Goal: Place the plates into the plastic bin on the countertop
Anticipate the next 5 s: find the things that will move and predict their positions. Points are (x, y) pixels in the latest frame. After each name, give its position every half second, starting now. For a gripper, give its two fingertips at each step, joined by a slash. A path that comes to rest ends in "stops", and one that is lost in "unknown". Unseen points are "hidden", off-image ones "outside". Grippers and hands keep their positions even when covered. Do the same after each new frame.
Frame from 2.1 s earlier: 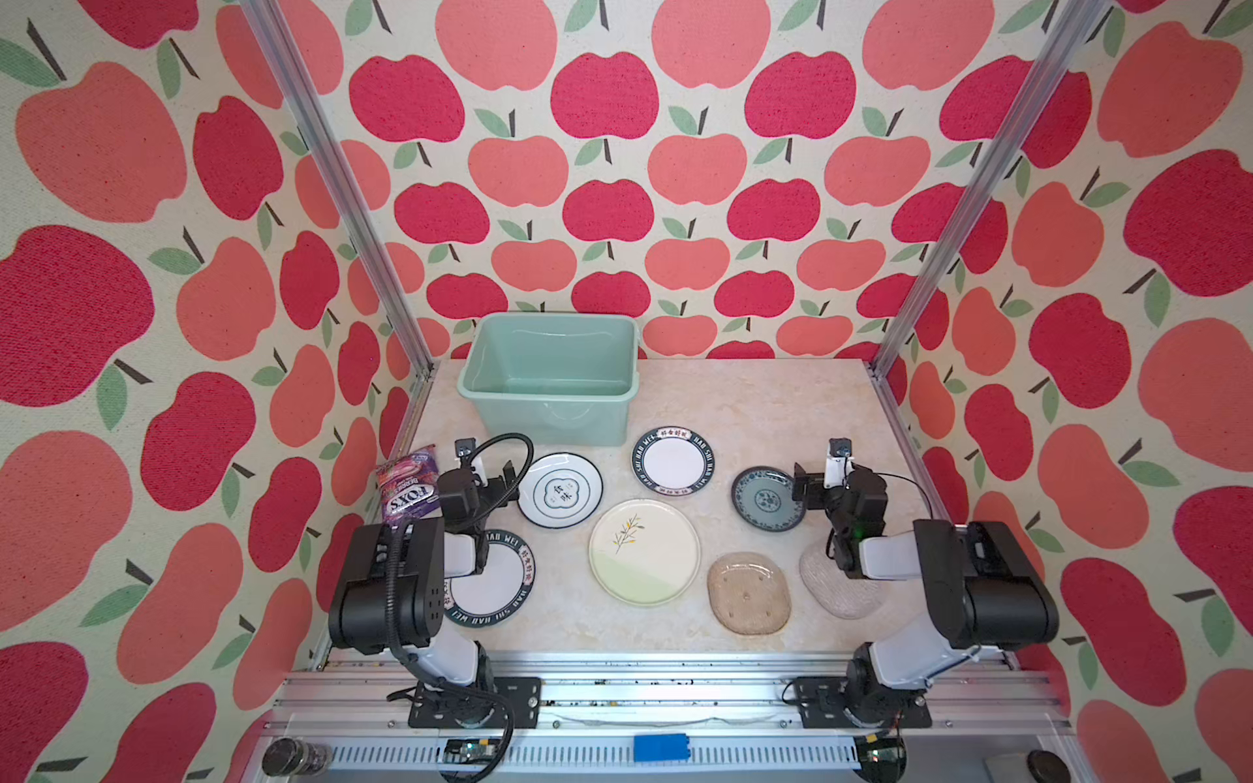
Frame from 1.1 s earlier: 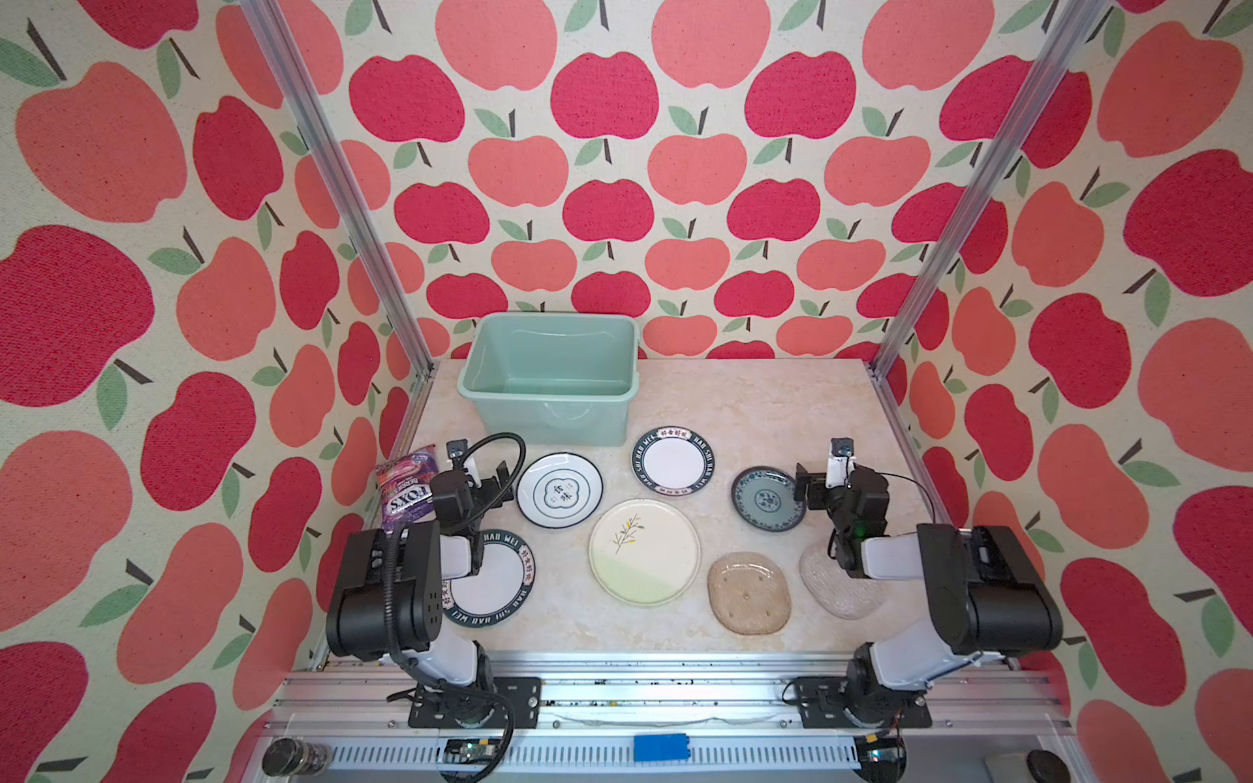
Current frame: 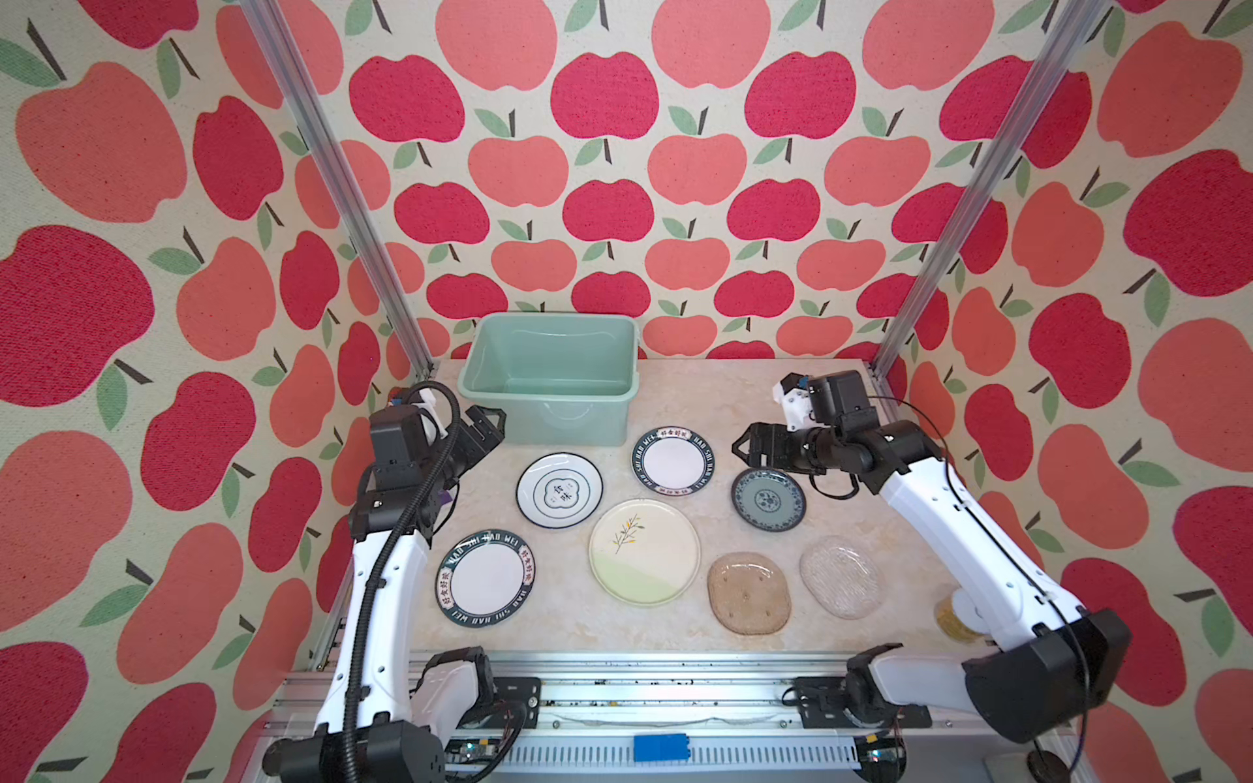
left gripper: (476, 407)/(503, 417) (490, 398)/(522, 416) (531, 430)/(557, 453) (593, 494)/(608, 526) (605, 529)/(617, 562) (614, 527)/(627, 557) stops
right gripper: (754, 425)/(732, 450) (678, 468)/(676, 500) (670, 490)/(670, 523) (673, 507)/(673, 541) (671, 511)/(670, 546) (670, 511)/(668, 546) (670, 511)/(666, 546) (673, 501)/(668, 534) (679, 503)/(671, 530) (677, 502)/(666, 523) (669, 503)/(657, 518)

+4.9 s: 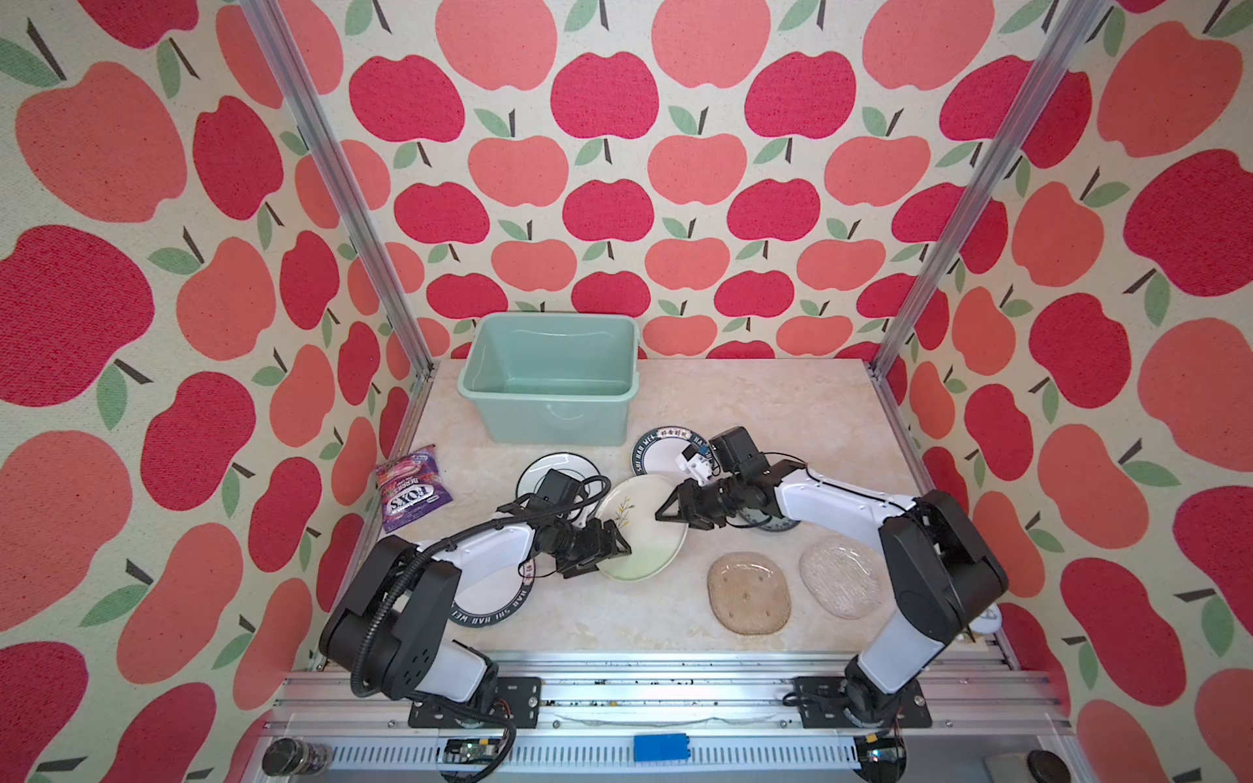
green plastic bin: (550, 376) (550, 376) (550, 376) (550, 376) (555, 374) (561, 369) (567, 363) (581, 360) (592, 351) (619, 357) (645, 414)
cream plate with leaf motif: (640, 527) (640, 527) (673, 491) (703, 473) (707, 479) (707, 483) (707, 485) (714, 484) (735, 410) (707, 377) (680, 376)
left gripper: (613, 523)/(630, 552) (611, 513)/(630, 540) (546, 437)/(576, 450) (520, 394)/(550, 409) (522, 375)/(540, 387) (527, 370)/(538, 381) (530, 368)/(538, 380) (536, 368)/(542, 380) (540, 359)/(546, 371) (562, 365)/(569, 375) (572, 412)/(578, 422)
right gripper: (670, 499)/(656, 517) (666, 513)/(660, 521) (699, 484)/(695, 491) (728, 469)/(724, 477) (733, 476)/(729, 483) (732, 480)/(728, 487) (732, 481)/(728, 489) (740, 480)/(736, 488) (762, 414)/(758, 422) (736, 380)/(732, 386) (708, 377)/(704, 383)

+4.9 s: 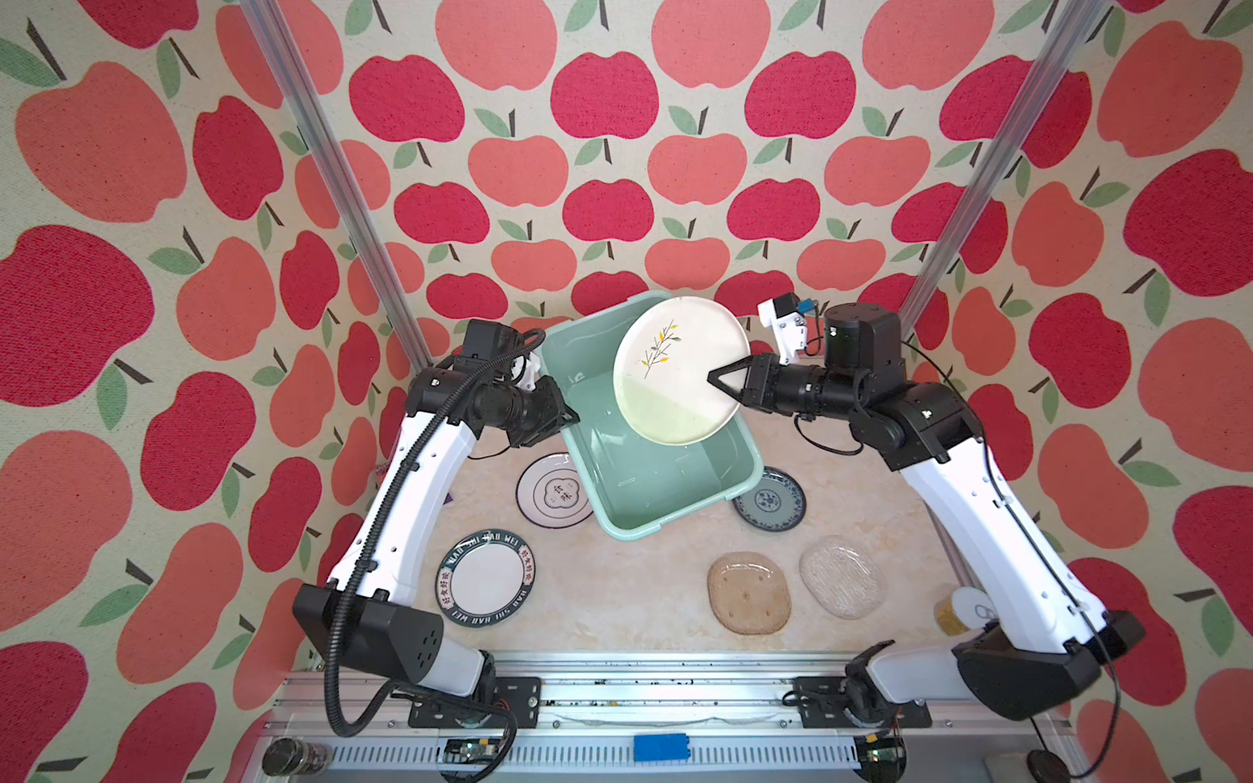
green plastic bin: (644, 413) (650, 420) (650, 428) (650, 425) (650, 428) (650, 431) (624, 411) (592, 393) (559, 375) (537, 363) (521, 354)
cream plate with leaf motif: (681, 370) (668, 414) (649, 442) (644, 452) (648, 471) (652, 480) (634, 460) (607, 432) (580, 405) (563, 388) (551, 379)
left gripper: (572, 411)/(578, 421) (573, 417)/(579, 426) (576, 424)/(582, 434) (580, 419)/(585, 429) (580, 423)/(585, 432) (582, 425)/(587, 435) (556, 417)/(562, 427) (532, 403)/(538, 414) (509, 389)/(515, 401) (493, 381)/(499, 393) (484, 377)/(488, 389)
right gripper: (711, 372)/(707, 378) (692, 409)/(688, 416) (669, 430)/(665, 438) (666, 427)/(662, 437) (675, 412)/(667, 431) (675, 405)/(666, 427) (695, 366)/(679, 386) (697, 394)/(680, 415) (698, 422)/(681, 444) (684, 437)/(667, 462) (658, 445)/(642, 472)

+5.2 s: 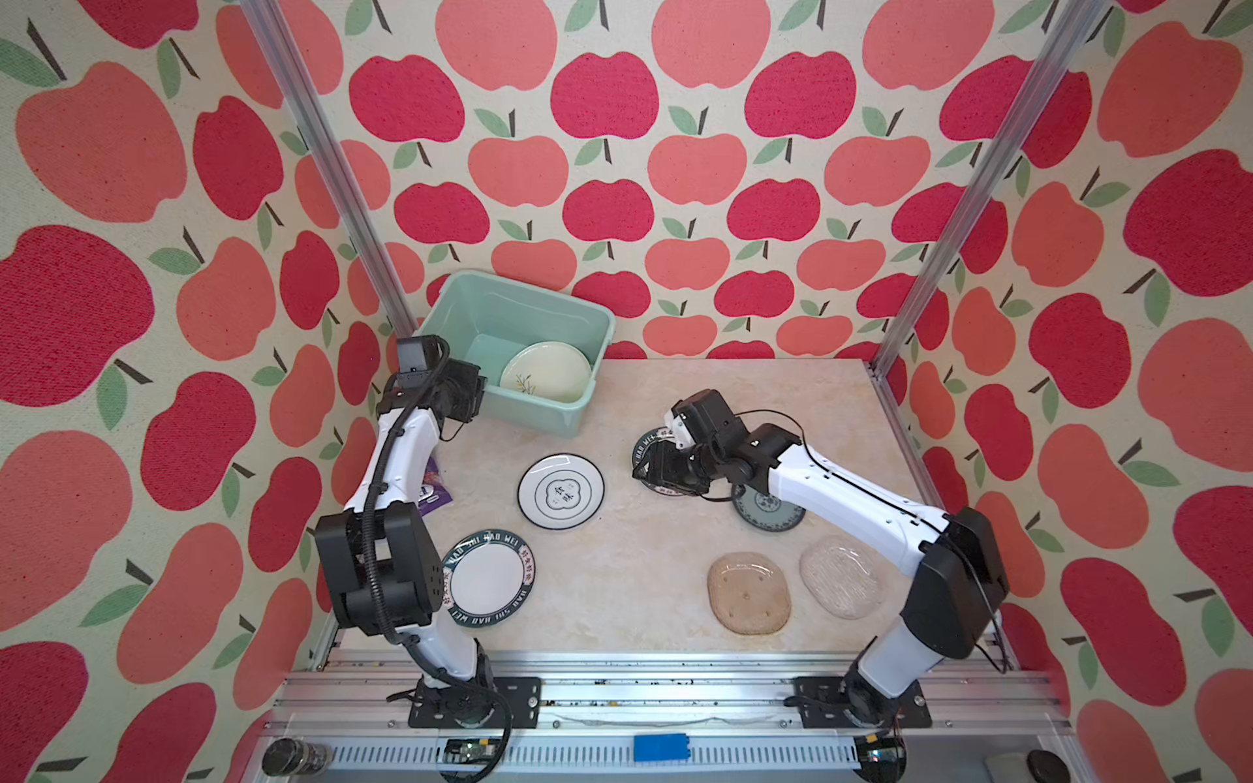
green plastic bin: (515, 350) (512, 340) (513, 337) (511, 347) (507, 348) (502, 348) (501, 346) (501, 345) (504, 345) (510, 344) (555, 366)
cream plate with leaf motif: (546, 376) (547, 369) (551, 371) (548, 382) (543, 383) (537, 384) (538, 383) (540, 382) (543, 382) (548, 381) (588, 408)
white plate with thin black rim: (560, 489) (560, 489) (560, 489) (560, 489) (560, 489) (560, 489) (559, 489) (559, 489) (575, 480) (628, 455) (703, 426)
left gripper: (480, 376)/(484, 388) (477, 370)/(480, 382) (477, 373)/(479, 384) (474, 380)/(476, 392) (469, 381)/(471, 393) (465, 382)/(467, 393) (465, 382)/(467, 393) (466, 382)/(468, 393) (468, 382)/(469, 393) (472, 382)/(473, 391) (504, 396)/(507, 405)
right gripper: (648, 448)/(632, 476) (696, 465)/(675, 493) (675, 467)/(655, 496) (627, 476)/(610, 504) (614, 476)/(597, 501) (602, 476)/(584, 498) (598, 484)/(585, 499) (598, 490)/(590, 500) (613, 480)/(607, 488) (667, 459)/(661, 467) (738, 434)/(732, 442)

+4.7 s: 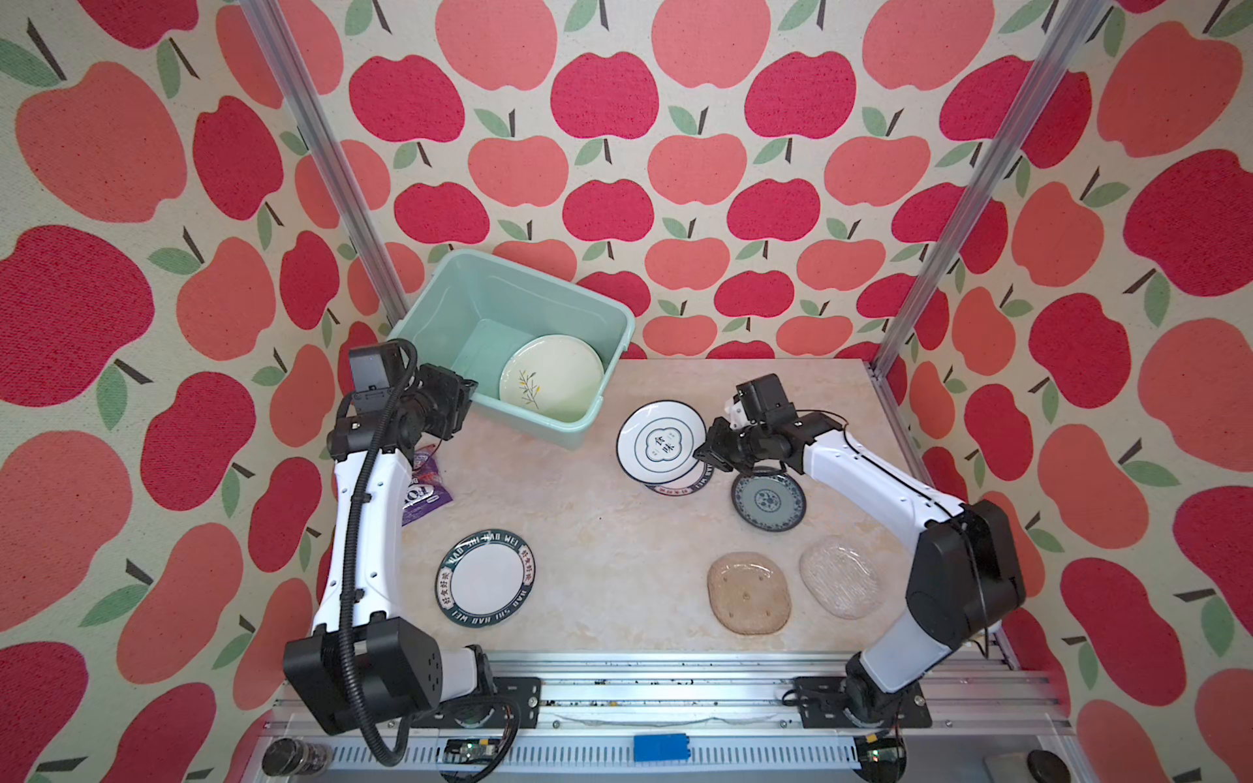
green plastic bin: (513, 343) (583, 382) (614, 433) (618, 488) (617, 518) stops
cream plate with leaf motif: (550, 380) (613, 427) (636, 482) (632, 537) (629, 565) (630, 572) (629, 570) (630, 564) stops
white plate with thin black rim: (662, 442) (730, 416) (758, 401) (758, 396) (758, 395) (756, 392) (745, 384) (724, 374) (698, 373) (663, 404) (650, 416)
left gripper: (474, 382)/(474, 391) (524, 405)/(528, 414) (544, 444)/(550, 452) (547, 491)/(553, 499) (547, 515)/(553, 523) (548, 523)/(554, 531) (543, 509)/(556, 521) (522, 469)/(552, 482) (512, 424)/(552, 436) (563, 407)/(589, 419) (591, 407)/(602, 415)
right gripper: (699, 448)/(693, 456) (763, 424)/(757, 432) (791, 411)/(785, 419) (793, 408)/(788, 416) (793, 407)/(788, 415) (791, 406)/(786, 412) (780, 397)/(776, 405) (764, 388)/(759, 395) (742, 386)/(736, 392) (713, 413)/(707, 419) (699, 422)/(693, 428)

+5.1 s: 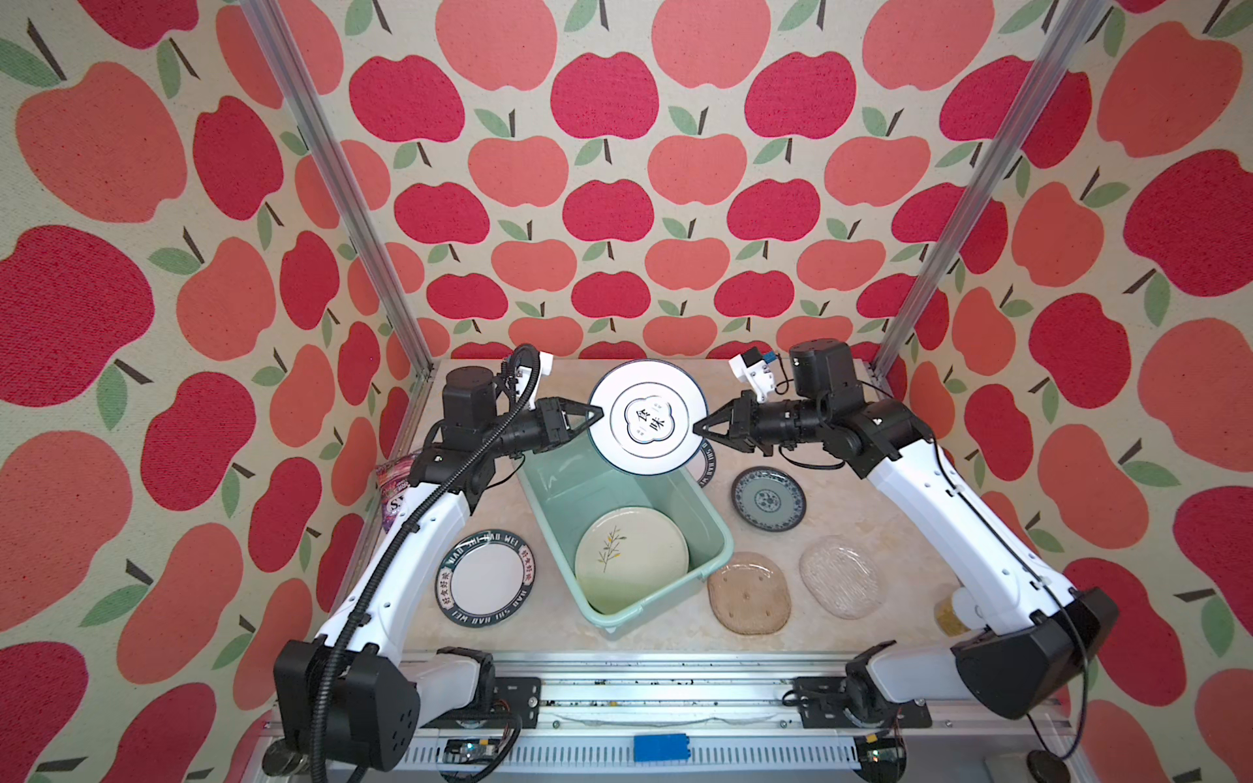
white plate with thin black rim: (648, 417) (641, 425) (636, 450) (632, 486) (631, 515) (637, 535) (643, 556) (642, 564) stops
left gripper: (595, 407)/(603, 415) (595, 416)/(600, 422) (596, 433)/(600, 438) (600, 457)/(603, 463) (607, 481)/(608, 487) (616, 498)/(614, 504) (625, 515)/(621, 521) (626, 530)/(621, 536) (627, 538)/(619, 543) (609, 494)/(608, 501) (560, 388)/(587, 397)
right gripper: (697, 423)/(691, 429) (696, 420)/(688, 433) (719, 417)/(723, 435) (740, 416)/(758, 435) stops

